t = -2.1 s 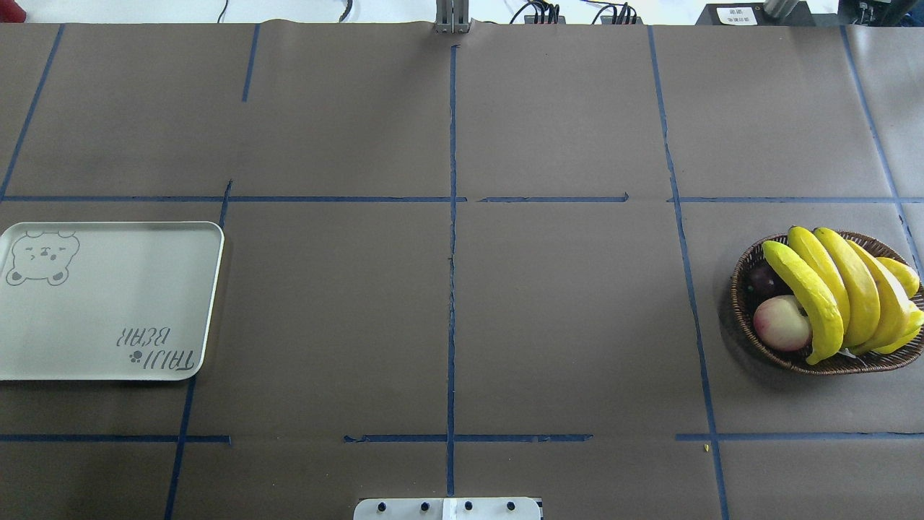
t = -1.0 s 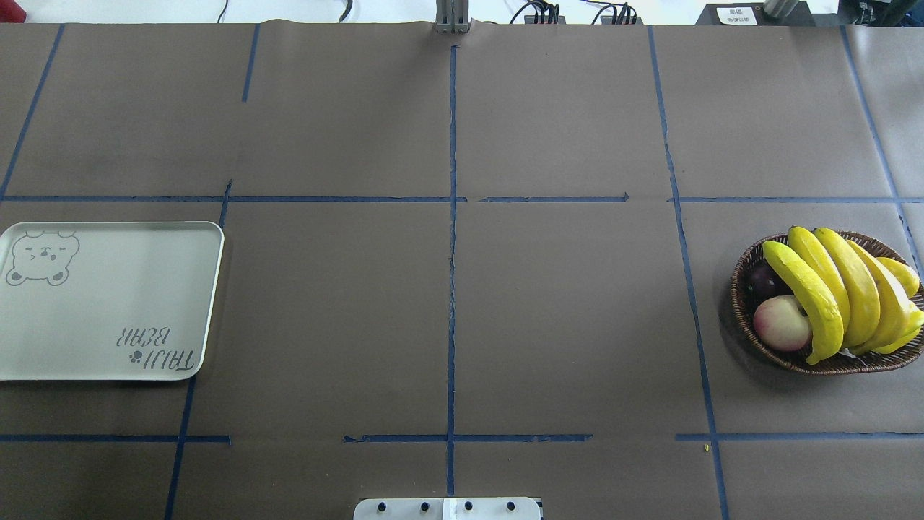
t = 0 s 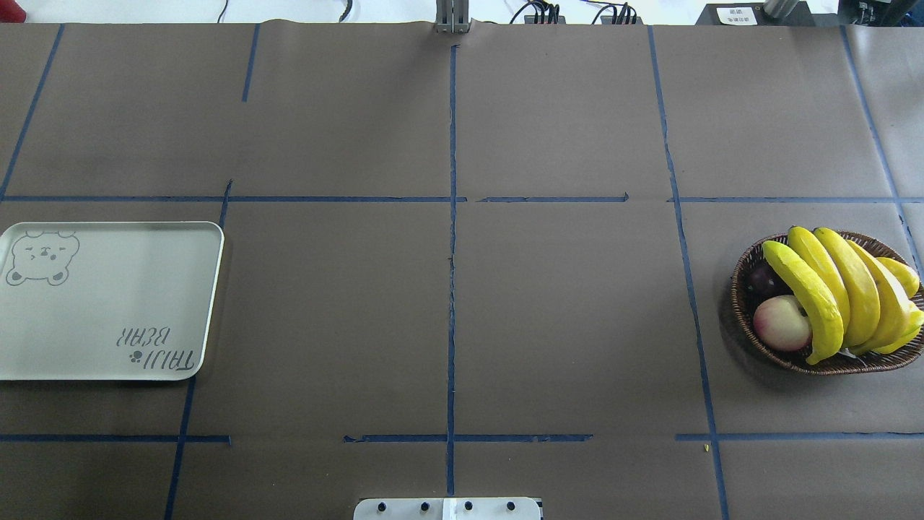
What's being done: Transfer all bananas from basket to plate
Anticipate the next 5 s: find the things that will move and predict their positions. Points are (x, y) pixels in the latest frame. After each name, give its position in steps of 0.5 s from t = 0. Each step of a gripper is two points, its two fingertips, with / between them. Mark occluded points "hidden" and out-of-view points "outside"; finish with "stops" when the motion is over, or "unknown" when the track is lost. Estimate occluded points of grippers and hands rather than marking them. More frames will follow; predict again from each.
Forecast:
bright yellow banana: (811, 296) (811, 296) (811, 296) (811, 296) (811, 296) (811, 296) (811, 296) (811, 296) (811, 293) (807, 277) (803, 262)
robot's right gripper: outside outside outside outside (873, 214)/outside (833, 276)/(887, 267) (810, 299)/(858, 287) (803, 314)/(846, 302) (804, 317)/(843, 306) (812, 314)/(831, 308) (825, 297)/(844, 293)

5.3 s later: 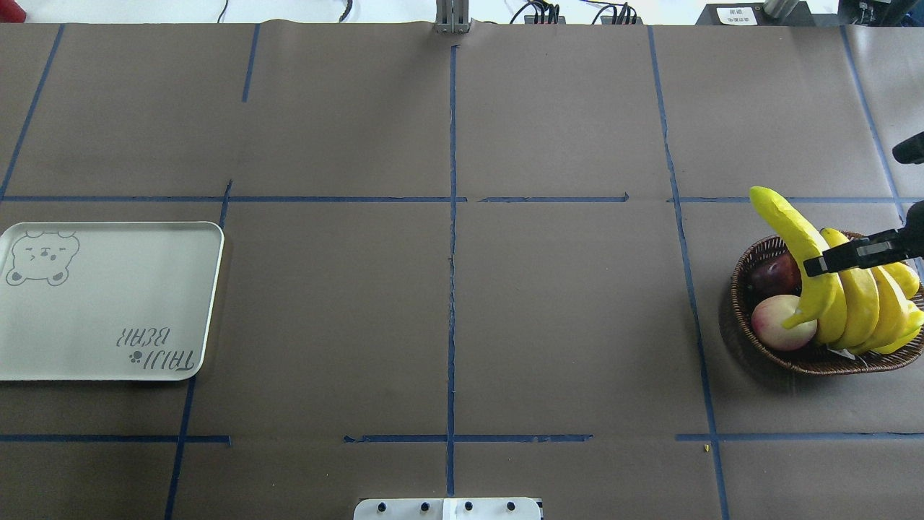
bright yellow banana: (801, 253) (674, 247) (546, 241) (493, 250) (465, 263) (464, 263) (463, 262) (464, 263) (392, 261) (240, 253) (88, 246)
robot's left gripper: outside outside/(50, 154) (181, 166)/(221, 140) (313, 183)/(348, 140) (404, 223)/(443, 179) (443, 249)/(483, 209) (457, 256)/(492, 221) (468, 244)/(484, 230) (449, 240)/(463, 227) (312, 197)/(326, 185) (99, 229)/(115, 223)
robot's right gripper: (805, 270)/(823, 267) (680, 228)/(698, 230) (547, 245)/(566, 248) (470, 279)/(490, 282) (459, 285)/(480, 287) (457, 284)/(478, 287) (457, 283)/(478, 286) (452, 282)/(485, 286) (444, 278)/(502, 285) (482, 260)/(543, 270) (563, 236)/(622, 245)

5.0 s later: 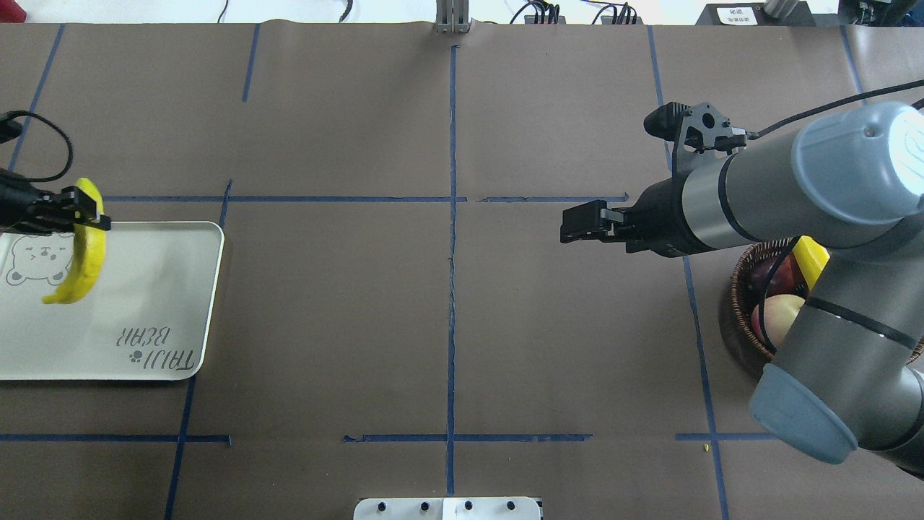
bright yellow banana: (84, 246) (55, 267) (28, 287) stops
robot's left gripper: (94, 231)/(110, 225) (15, 269)/(33, 266) (14, 268)/(40, 263) (7, 268)/(58, 256) (29, 260)/(84, 246) (64, 235)/(123, 221) (108, 237)/(165, 220) (115, 236)/(172, 219) (118, 239)/(175, 222) stops
robot's right gripper: (565, 236)/(624, 245) (598, 233)/(657, 239) (603, 230)/(662, 236) (625, 229)/(684, 234) (720, 254)/(777, 249) (851, 269)/(907, 258) (910, 276)/outside (871, 271)/(918, 265) (854, 290)/(893, 281) (851, 299)/(883, 292) (851, 302)/(881, 295)

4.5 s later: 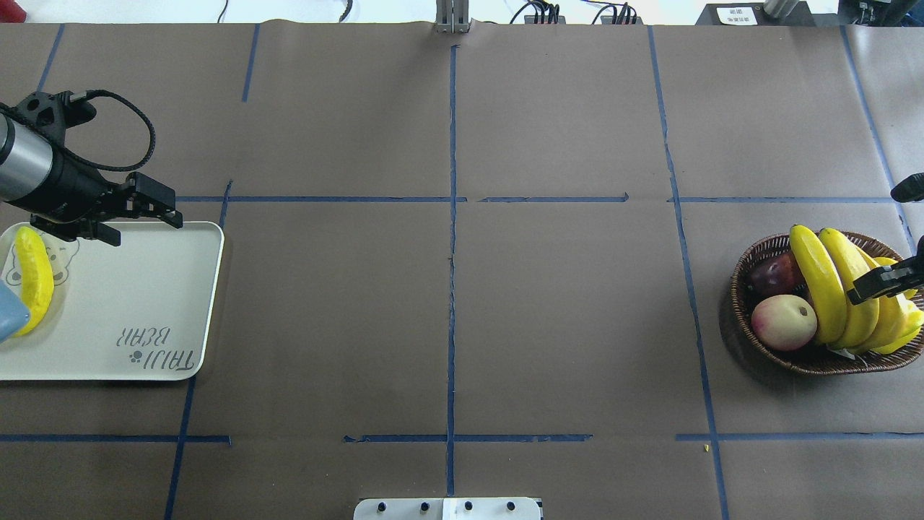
yellow banana: (855, 286) (855, 286) (855, 286) (855, 286) (850, 284) (791, 260) (720, 231) (650, 202) (557, 238) (490, 279) (482, 287)
robot's left gripper: (122, 239)/(179, 223) (122, 240)/(180, 224) (123, 240)/(180, 224) (125, 238)/(182, 222) (125, 238)/(182, 222) (126, 238)/(183, 222) (156, 243)/(212, 226) (279, 238)/(326, 208) (384, 244)/(427, 207) (434, 242)/(479, 204) (467, 262)/(512, 226)
robot's right gripper: (851, 298)/(883, 291) (851, 302)/(881, 295) (853, 304)/(881, 298) (850, 306)/(877, 300) (845, 299)/(865, 295) (869, 277)/(889, 272) (857, 232)/(876, 231) (667, 198)/(687, 203) (523, 263)/(544, 266) (480, 300)/(502, 301) (473, 306)/(494, 306)

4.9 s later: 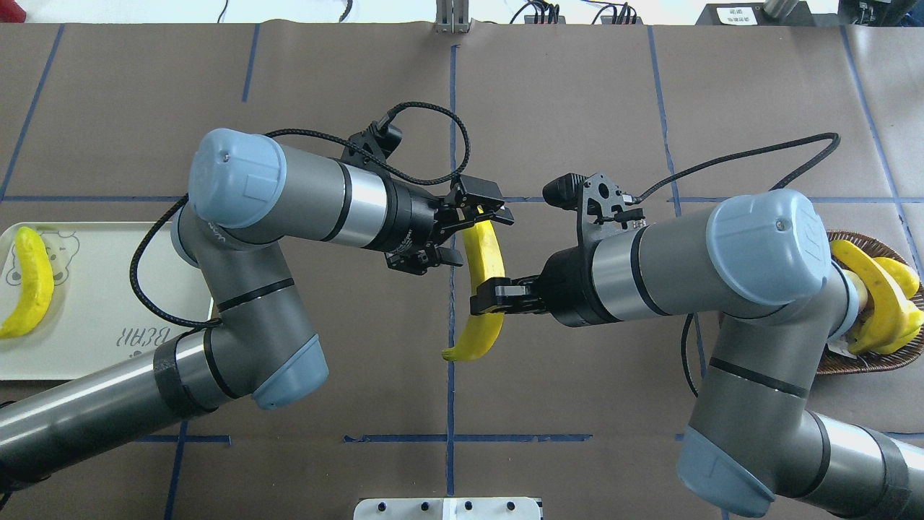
yellow banana: (482, 287) (482, 287) (478, 286) (392, 262) (218, 273) (109, 287) (71, 292) stops
robot's left gripper: (462, 257)/(508, 219) (485, 258)/(507, 241) (483, 247)/(499, 235) (403, 229)/(418, 219) (219, 244)/(236, 237) (106, 260)/(124, 255) (70, 261)/(89, 258) (47, 261)/(101, 254) (81, 239)/(142, 228) (169, 234)/(230, 217) (195, 237)/(256, 218)
robot's right gripper: (473, 306)/(495, 306) (474, 306)/(495, 307) (465, 305)/(518, 306) (492, 296)/(555, 300) (600, 241)/(665, 255) (658, 240)/(722, 248) (665, 238)/(729, 245) (703, 243)/(768, 245) (835, 253)/(898, 242) (904, 284)/outside (893, 284)/outside

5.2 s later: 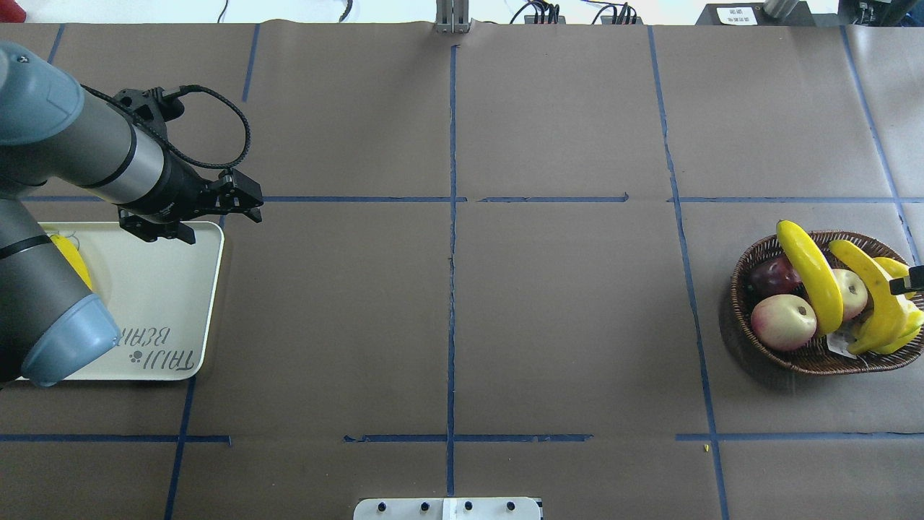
golden yellow banana: (878, 295) (878, 295) (876, 295) (879, 284) (911, 265) (882, 221) (788, 185) (643, 197) (527, 235) (483, 258) (478, 261)
robot's left gripper: (196, 237)/(256, 217) (196, 237)/(257, 217) (197, 237)/(257, 217) (197, 237)/(258, 217) (201, 239)/(261, 220) (209, 238)/(269, 219) (261, 246)/(319, 221) (313, 233)/(362, 201) (382, 231)/(423, 190) (438, 237)/(479, 196) (452, 243)/(494, 203)
robot's right gripper: (892, 288)/outside (876, 302)/(923, 307) (869, 309)/(907, 312) (879, 303)/(899, 304) (922, 286)/outside (900, 245)/(917, 245) (758, 190)/(778, 190) (614, 219)/(636, 219) (500, 276)/(524, 276) (474, 289)/(498, 289) (472, 289)/(496, 289)

